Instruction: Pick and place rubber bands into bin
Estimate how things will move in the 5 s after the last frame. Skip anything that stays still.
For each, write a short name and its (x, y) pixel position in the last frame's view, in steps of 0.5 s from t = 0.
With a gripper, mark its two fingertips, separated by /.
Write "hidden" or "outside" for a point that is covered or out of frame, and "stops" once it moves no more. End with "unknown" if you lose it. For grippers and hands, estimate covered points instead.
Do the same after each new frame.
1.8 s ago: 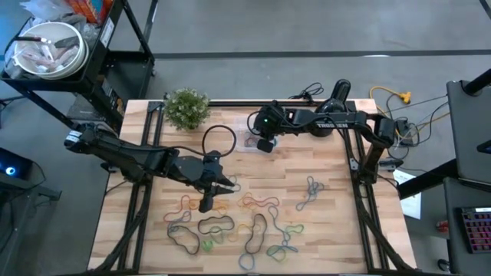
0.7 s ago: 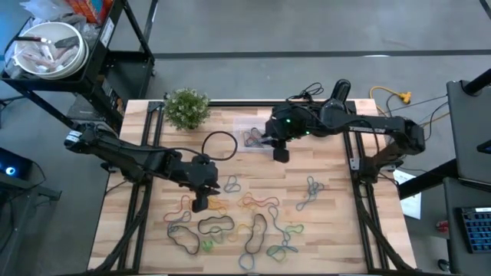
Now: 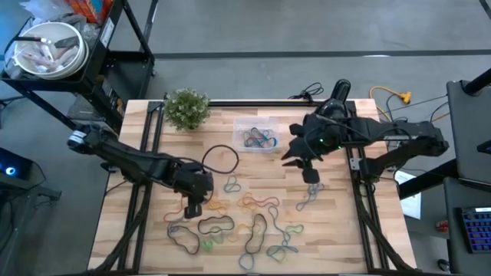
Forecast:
yellow rubber band: (208, 207) (208, 207) (208, 207) (208, 207) (208, 207) (208, 207) (208, 207) (209, 205) (211, 201) (218, 196) (228, 190)
robot's left gripper: (206, 195)/(206, 200) (198, 197)/(199, 201) (201, 196)/(202, 199) (203, 197)/(204, 201) (204, 196)/(205, 199) (203, 195)/(204, 198) (203, 196)/(203, 196) (209, 198)/(209, 198) (206, 192)/(206, 192) (224, 191)/(224, 191) (238, 182)/(238, 182)
robot's right gripper: (283, 165)/(282, 161) (285, 176)/(284, 173) stops

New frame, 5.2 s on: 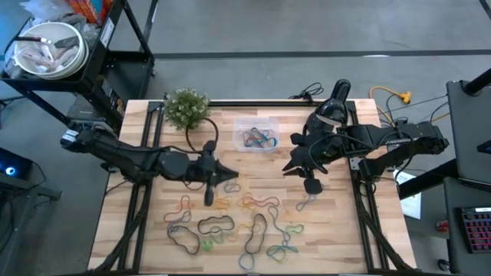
yellow rubber band: (232, 183) (247, 150) (259, 140) stops
robot's left gripper: (239, 172)/(239, 172) (251, 143)/(251, 143) (257, 132)/(257, 132) (255, 127)/(255, 127) (254, 126)/(255, 127) (252, 128)/(254, 132) (245, 143)/(245, 147) (235, 143)/(236, 147) stops
robot's right gripper: (284, 174)/(283, 171) (284, 174)/(283, 171) (283, 174)/(282, 171) (283, 174)/(282, 171) (282, 172)/(281, 170) (287, 174)/(287, 171) (313, 192)/(312, 190) (312, 198)/(311, 196) stops

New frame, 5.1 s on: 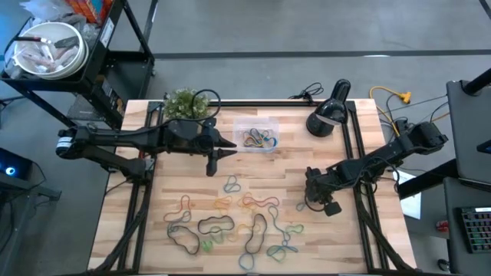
blue rubber band: (310, 192) (310, 192) (309, 193) (307, 196) hidden (288, 197) (290, 186) (292, 188) (293, 189) (279, 194) (274, 201)
robot's left gripper: (236, 146)/(236, 151) (236, 146)/(236, 151) (236, 146)/(236, 151) (236, 146)/(236, 151) (236, 146)/(236, 151) (236, 146)/(237, 151) (237, 147)/(237, 151) (256, 169)/(256, 173) (280, 177)/(280, 181) (276, 181)/(276, 185) (276, 191)/(275, 194)
robot's right gripper: (313, 201)/(312, 199) (314, 202)/(312, 198) (313, 200)/(312, 199) (310, 199)/(310, 199) (300, 201)/(300, 201) (290, 187)/(290, 187) (298, 184)/(298, 184) (301, 185)/(301, 185) (297, 187)/(297, 187) (284, 190)/(284, 190) (277, 197)/(277, 197)

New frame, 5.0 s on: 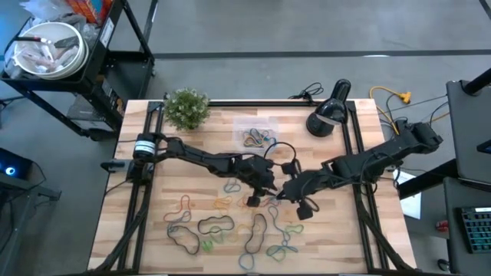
blue rubber band: (274, 202) (269, 204) (269, 207) (270, 210) stops
robot's left gripper: (276, 191)/(275, 195) (272, 195)/(270, 199) (269, 198)/(267, 201) (267, 198)/(265, 201) (266, 203)/(264, 207) (263, 201)/(261, 204) (260, 198)/(258, 202) (256, 196)/(254, 200) (252, 198)/(251, 201) (253, 198)/(253, 198) (262, 190)/(262, 190)
robot's right gripper: (276, 198)/(276, 198) (270, 199)/(270, 199) (272, 199)/(272, 198) (286, 195)/(286, 194) (296, 200)/(296, 194) (294, 200)/(293, 194) stops

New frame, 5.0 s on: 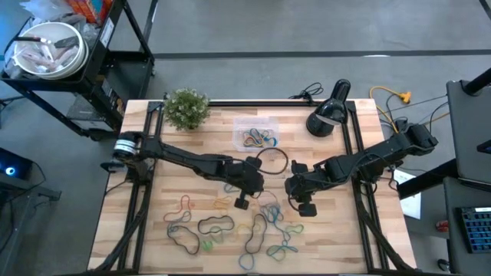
red rubber band: (262, 198) (263, 175) (257, 147) (254, 137) stops
robot's left gripper: (262, 190)/(262, 190) (261, 165)/(261, 165) (255, 135)/(255, 135) (251, 125)/(251, 125) (252, 127)/(252, 127) (252, 126)/(252, 128) (239, 138)/(240, 141) (229, 171)/(228, 175) (225, 185)/(224, 189) stops
robot's right gripper: (291, 198)/(290, 195) (291, 198)/(290, 194) (288, 196)/(288, 193) (287, 195)/(287, 192) (287, 195)/(287, 192) (287, 195)/(287, 192) (287, 195)/(287, 192) (287, 193)/(286, 191) (283, 198)/(283, 195) (283, 208)/(282, 206) (279, 209)/(278, 207)

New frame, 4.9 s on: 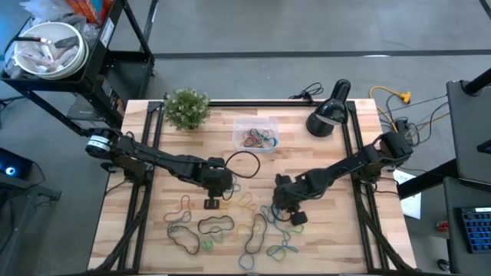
blue rubber band: (272, 213) (272, 213) (272, 213) (272, 212) (273, 205) (277, 188) (272, 171) (265, 144) (261, 138) (259, 138) (257, 138)
robot's left gripper: (224, 186)/(224, 190) (225, 186)/(224, 190) (225, 187)/(224, 191) (225, 187)/(224, 191) (224, 187)/(224, 191) (225, 187)/(225, 191) (226, 187)/(226, 191) (228, 185)/(228, 189) (222, 170)/(222, 174) stops
robot's right gripper: (281, 209)/(280, 206) (277, 204)/(276, 202) (277, 205)/(276, 203) (277, 204)/(277, 204) (277, 194)/(277, 194) (275, 169)/(275, 169) (271, 161)/(271, 161) (266, 130)/(266, 130) (263, 121)/(263, 121) (258, 128)/(258, 128) (256, 134)/(257, 130)

